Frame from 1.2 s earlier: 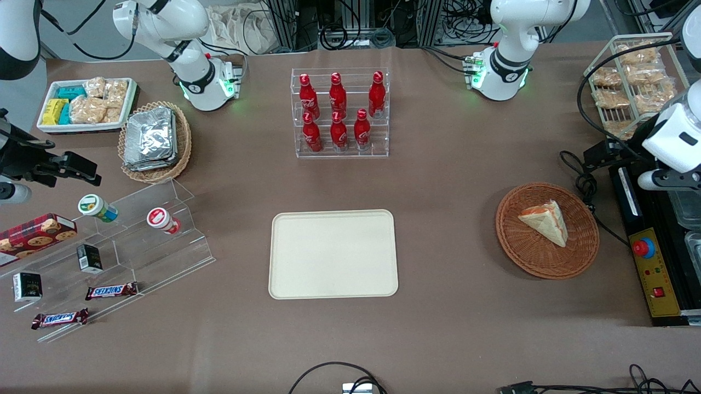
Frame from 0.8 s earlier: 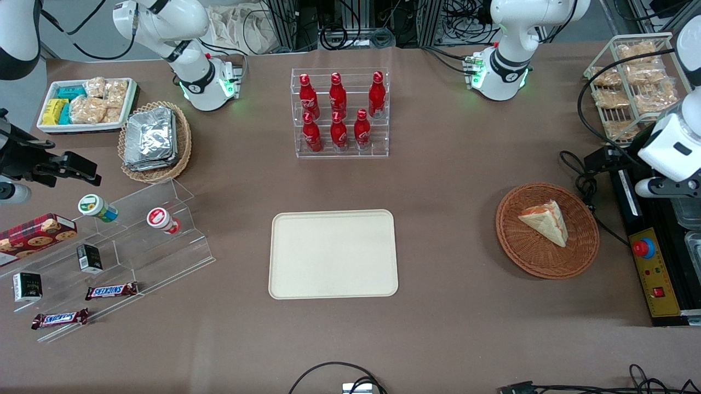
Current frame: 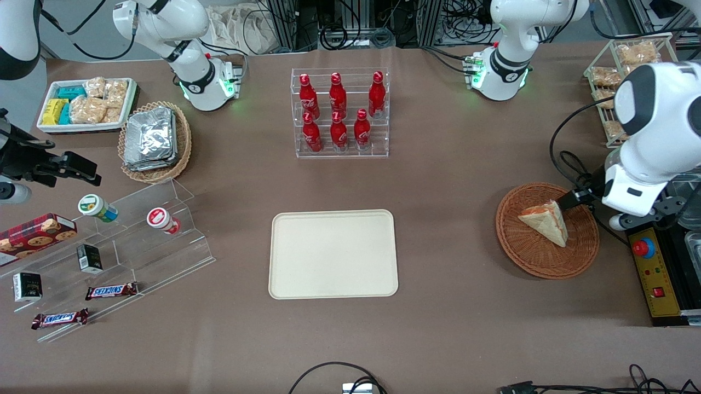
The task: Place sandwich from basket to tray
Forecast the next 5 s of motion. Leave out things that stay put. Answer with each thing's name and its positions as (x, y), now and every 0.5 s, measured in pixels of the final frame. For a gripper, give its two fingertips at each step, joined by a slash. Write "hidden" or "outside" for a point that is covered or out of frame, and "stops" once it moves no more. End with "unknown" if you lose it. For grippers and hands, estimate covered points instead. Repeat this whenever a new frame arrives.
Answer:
triangular sandwich: (547, 222) (547, 222) (547, 222) (547, 222) (547, 222) (547, 224) (548, 224) (549, 227) (541, 231) (509, 235) (463, 240)
gripper: (563, 208)/(598, 195) (552, 212)/(578, 196) (554, 215)/(574, 195) (544, 220)/(561, 201) (537, 225)/(553, 206) (536, 224)/(548, 211) (541, 217)/(546, 214) (548, 215)/(555, 213) (535, 220)/(541, 220) (515, 222)/(523, 222) (463, 225)/(471, 227)

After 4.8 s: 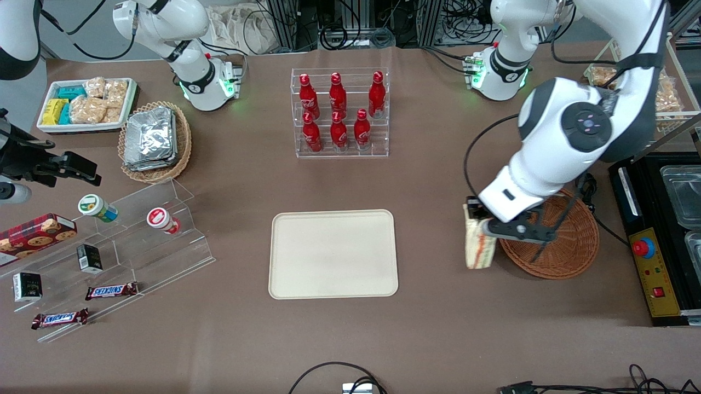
triangular sandwich: (479, 238) (428, 245) (386, 253) (376, 252) (372, 250) stops
gripper: (479, 223)/(487, 224) (425, 227)/(433, 228) (384, 235)/(391, 235) (373, 238)/(379, 238) (370, 237)/(376, 238) (362, 236)/(377, 237) (354, 239)/(383, 240) (371, 255)/(403, 250) (425, 258)/(462, 247) (478, 249)/(519, 239) (519, 230)/(562, 221)

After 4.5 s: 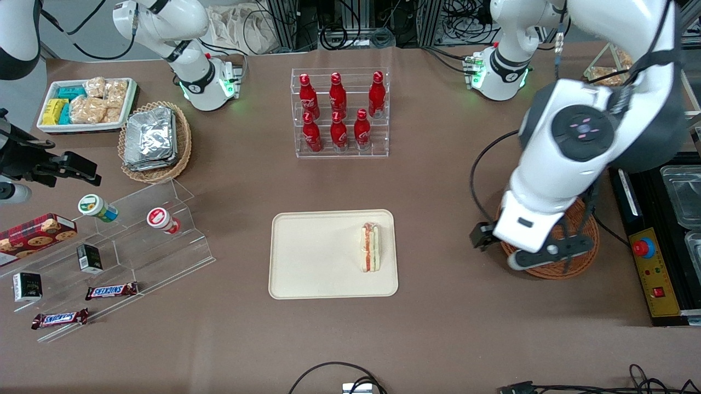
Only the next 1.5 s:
gripper: (483, 248)/(523, 237) (520, 229)/(563, 221) (546, 213)/(593, 209) (586, 174)/(635, 175)

